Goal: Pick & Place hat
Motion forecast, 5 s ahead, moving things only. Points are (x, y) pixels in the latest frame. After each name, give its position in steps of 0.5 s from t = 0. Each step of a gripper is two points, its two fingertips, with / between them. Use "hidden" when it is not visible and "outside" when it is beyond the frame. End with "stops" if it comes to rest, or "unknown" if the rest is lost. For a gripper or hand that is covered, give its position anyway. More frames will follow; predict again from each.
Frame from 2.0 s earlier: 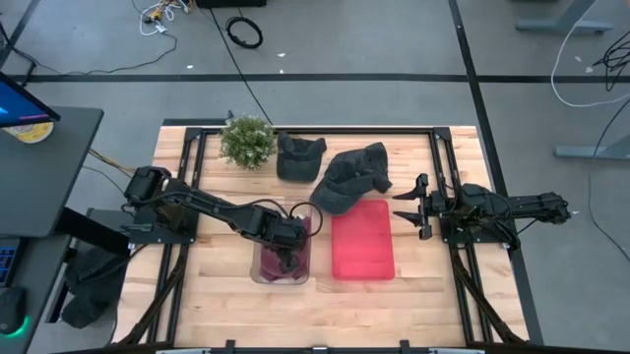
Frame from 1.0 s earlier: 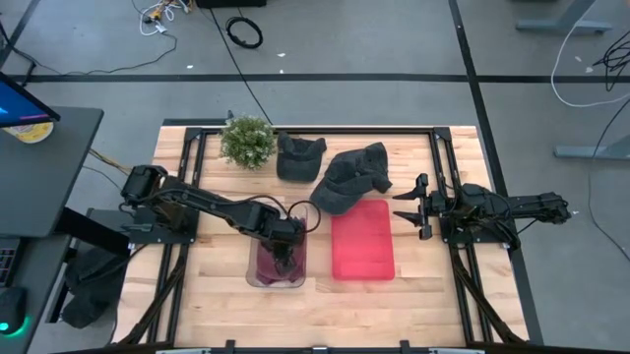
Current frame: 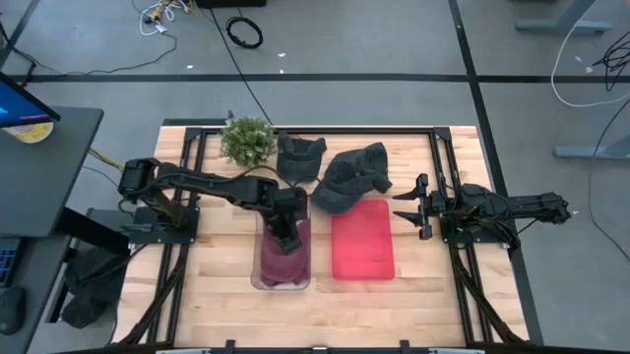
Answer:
robot's left gripper: (293, 244)/(296, 249) (292, 230)/(293, 235) (292, 224)/(292, 231) (292, 227)/(290, 234) (272, 221)/(269, 229) (261, 210)/(258, 218) (247, 208)/(244, 216) (235, 201)/(232, 209) (240, 198)/(239, 207) (245, 190)/(246, 197) (248, 195)/(248, 202)

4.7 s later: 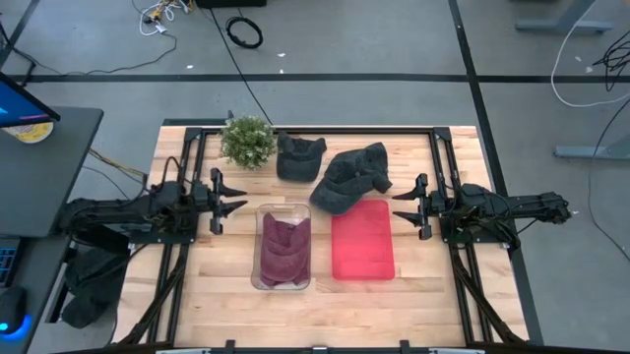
robot's right gripper: (393, 212)/(392, 199) (393, 212)/(392, 199) (393, 212)/(392, 199) (393, 212)/(392, 199) (393, 212)/(392, 199) (393, 212)/(392, 199) (400, 188)/(405, 174) (480, 162)/(482, 148) (495, 160)/(494, 145) (495, 157)/(497, 142) (421, 137)/(428, 124)

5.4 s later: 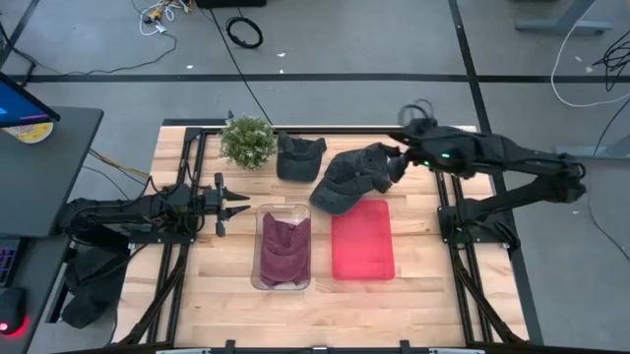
robot's right gripper: (379, 145)/(389, 135) (361, 162)/(370, 154) (352, 164)/(360, 156) (345, 171)/(353, 163) (327, 160)/(334, 153) (336, 180)/(341, 170) (334, 182)/(340, 172) (339, 188)/(344, 179) (336, 188)/(340, 179) (332, 191)/(336, 181) (334, 192)/(336, 186)

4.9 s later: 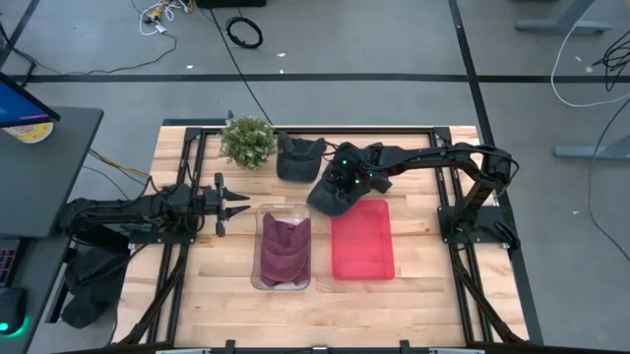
black cap: (337, 191) (338, 189) (342, 197) (348, 224) (351, 237) (357, 241) (360, 243) stops
robot's right gripper: (333, 193)/(336, 185) (336, 189)/(336, 189) (343, 200)/(343, 200) (351, 227)/(351, 227) (358, 242)/(358, 242) (369, 251)/(369, 251) (367, 245)/(367, 245) (366, 241)/(365, 239) (369, 242)/(367, 236) (377, 226)/(376, 219) (380, 220)/(380, 215)

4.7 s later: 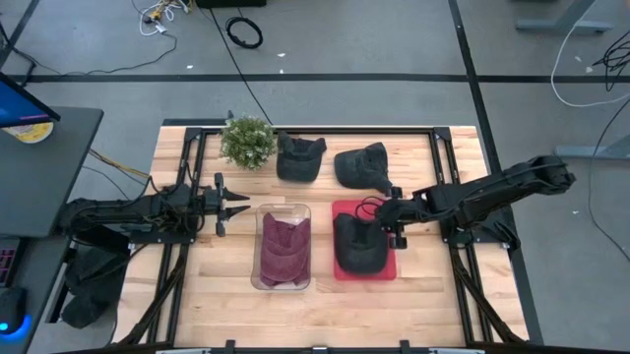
black cap: (362, 168) (362, 168) (362, 168) (362, 168) (362, 168) (361, 169) (358, 170) (356, 168) (355, 167) (355, 172) (360, 206)
robot's right gripper: (379, 224)/(378, 219) (377, 222)/(377, 218) (366, 217)/(366, 213) (361, 178)/(364, 174) (361, 167)/(371, 158) (359, 168)/(369, 161) (353, 167)/(359, 162) (357, 167)/(358, 166) (358, 163)/(358, 162) (361, 175)/(361, 175) (368, 214)/(367, 214)

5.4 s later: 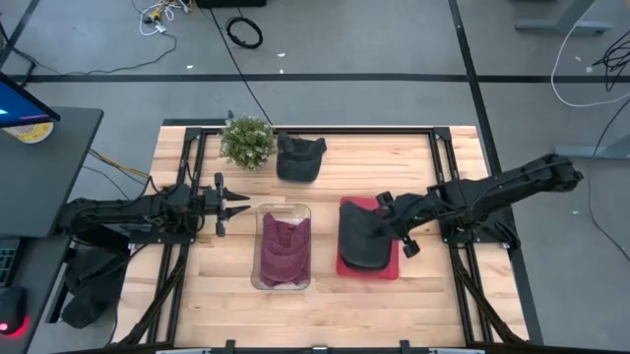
robot's right gripper: (374, 234)/(374, 234) (378, 239)/(378, 238) (368, 243)/(368, 243) (364, 244)/(364, 244) (361, 243)/(358, 238) (337, 211)/(335, 200) (328, 171)/(331, 156) (316, 155)/(319, 142) (304, 149)/(307, 137) stops

